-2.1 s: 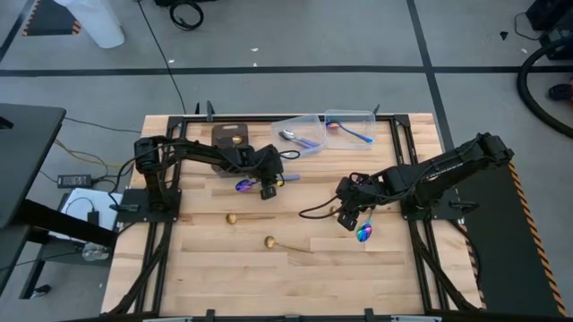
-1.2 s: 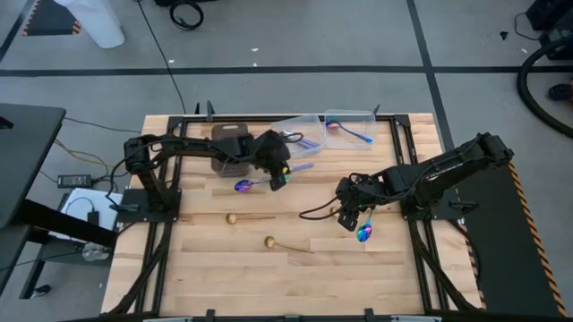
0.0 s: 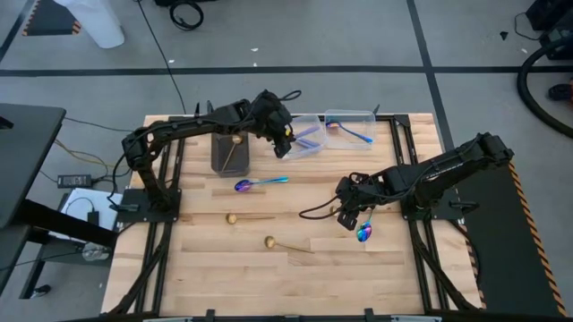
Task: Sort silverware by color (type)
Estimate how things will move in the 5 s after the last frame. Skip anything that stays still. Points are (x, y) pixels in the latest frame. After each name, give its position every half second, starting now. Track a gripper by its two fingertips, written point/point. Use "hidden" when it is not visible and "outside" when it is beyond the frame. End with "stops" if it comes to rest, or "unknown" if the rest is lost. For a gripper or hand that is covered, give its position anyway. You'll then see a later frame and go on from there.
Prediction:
robot's left gripper: (294, 137)/(295, 139) (293, 138)/(294, 140) (297, 129)/(298, 132) (299, 128)/(300, 131) (298, 128)/(298, 130) (296, 130)/(296, 132) (293, 132)/(293, 134) (297, 136)/(296, 139) (296, 134)/(296, 139) (293, 130)/(294, 134) (277, 146)/(278, 150)
robot's right gripper: (338, 210)/(342, 203) (338, 210)/(342, 203) (338, 209)/(342, 203) (338, 209)/(340, 203) (334, 202)/(337, 195) (326, 196)/(329, 189) stops

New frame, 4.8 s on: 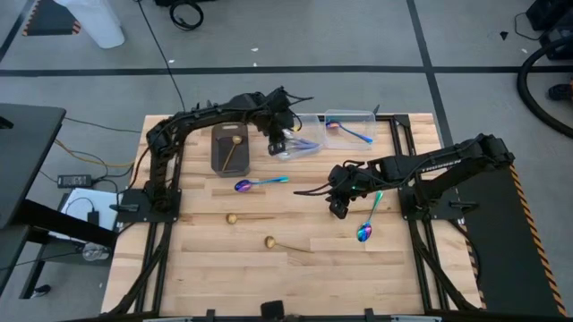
robot's left gripper: (283, 137)/(284, 142) (269, 158)/(269, 163) (273, 175)/(273, 179) (277, 189)/(277, 193) (297, 210)/(296, 214) (301, 216)/(300, 221) (291, 226)/(291, 231) (284, 233)/(282, 239) (298, 250)/(296, 256) (291, 238)/(290, 244) (290, 201)/(291, 206)
robot's right gripper: (326, 200)/(329, 194) (327, 198)/(330, 192) (331, 199)/(334, 193) (336, 213)/(337, 207) (338, 205)/(339, 199) (334, 199)/(334, 194) (334, 226)/(335, 223) (331, 234)/(331, 232) (326, 252)/(326, 249) (347, 224)/(349, 220) (341, 204)/(342, 198)

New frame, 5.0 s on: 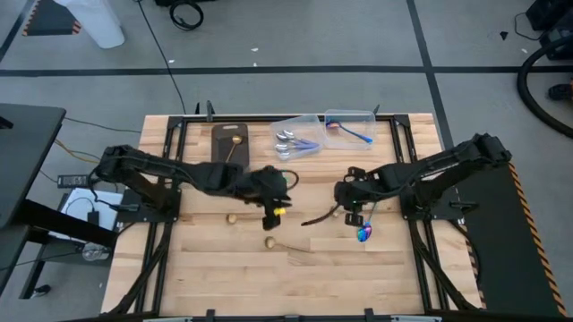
gold spoon: (357, 212) (357, 212) (357, 212) (357, 212) (350, 209) (329, 194) (311, 170) (306, 153) (306, 149) (303, 146) (287, 135)
robot's left gripper: (290, 201)/(291, 206) (277, 189)/(279, 193) (274, 189)/(276, 194) (273, 189)/(274, 194) (266, 195)/(268, 200) (256, 199)/(258, 203) (286, 193)/(288, 198) (304, 163)/(308, 171) (310, 157)/(313, 163) (309, 158)/(310, 159) (294, 147)/(295, 148)
robot's right gripper: (341, 204)/(342, 198) (340, 213)/(338, 201) (348, 216)/(347, 206) (351, 214)/(350, 208) (339, 212)/(339, 212) (326, 202)/(326, 201) (306, 166)/(306, 165) (304, 154)/(304, 153) (305, 148)/(305, 147) (304, 151)/(304, 148) (306, 154)/(307, 144)

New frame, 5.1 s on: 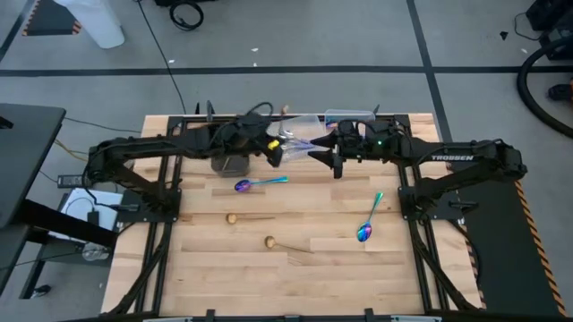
gold spoon: (278, 130) (257, 125) (243, 115) (239, 129) (235, 138) (231, 146) (230, 151) (232, 154) stops
robot's left gripper: (284, 140)/(284, 141) (259, 132)/(260, 133) (240, 122)/(242, 123) (241, 137)/(242, 138) (236, 143)/(237, 144) (231, 147)/(232, 148) (228, 152)/(230, 152) (230, 158)/(231, 159) (227, 162)/(230, 163) (231, 156)/(236, 157) (257, 160)/(260, 163)
robot's right gripper: (308, 153)/(310, 142) (309, 148)/(312, 138) (309, 149)/(312, 140) (309, 142)/(312, 135) (310, 144)/(313, 138) (311, 141)/(314, 134) (311, 141)/(314, 135) (311, 141)/(314, 135) (311, 141)/(314, 134) (311, 141)/(314, 135) (311, 145)/(314, 139)

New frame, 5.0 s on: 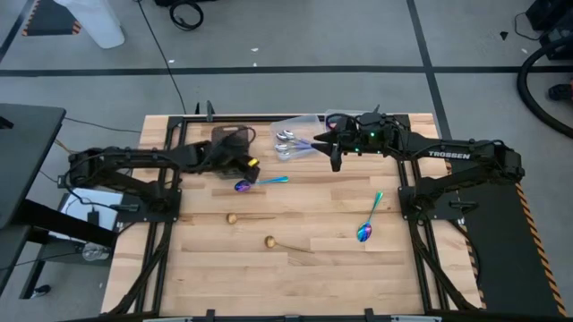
gold spoon: (287, 245) (287, 245) (287, 245) (287, 245) (287, 245) (287, 245) (287, 245) (287, 245) (286, 242) (283, 236) (269, 214)
robot's left gripper: (255, 159)/(259, 162) (264, 177)/(268, 179) (268, 210)/(270, 213) (256, 247)/(257, 251) (241, 260)/(242, 264) (233, 266)/(234, 270) (222, 272)/(224, 276) (217, 277)/(219, 281) (217, 279)/(219, 283) (221, 269)/(224, 273) (236, 246)/(238, 250)
robot's right gripper: (311, 145)/(314, 138) (311, 161)/(312, 155) (308, 181)/(309, 174) (304, 218)/(306, 212) (288, 231)/(290, 225) (280, 242)/(281, 233) (278, 249)/(278, 240) (277, 249)/(278, 241) (279, 247)/(279, 245) (275, 237)/(276, 237) (261, 212)/(261, 211)

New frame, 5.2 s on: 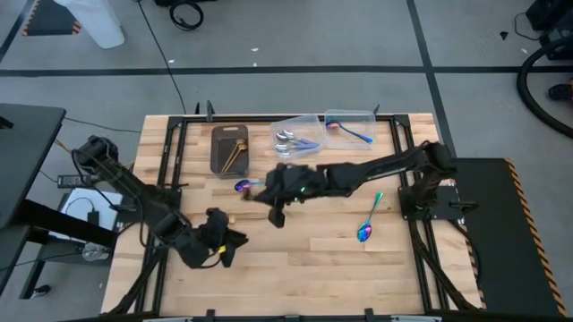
gold spoon: (263, 203) (259, 178) (257, 175) (257, 173) (255, 167) (245, 153) (234, 139) (227, 137) (228, 145) (230, 148) (231, 151)
robot's left gripper: (246, 236)/(248, 240) (267, 197)/(271, 206) (273, 178)/(277, 186) (275, 178)/(276, 179) (272, 173)/(273, 174) (257, 159)/(258, 160) (242, 147)/(243, 147) (236, 146)/(237, 146) (230, 158)/(230, 159) stops
robot's right gripper: (254, 199)/(255, 198) (250, 171)/(251, 171) (249, 169)/(249, 169) (250, 166)/(251, 165) (252, 170)/(255, 161) (262, 163)/(265, 153) (271, 174)/(272, 163) (273, 155)/(275, 145) (279, 134)/(283, 127) (278, 137)/(282, 129) (277, 140)/(281, 132)

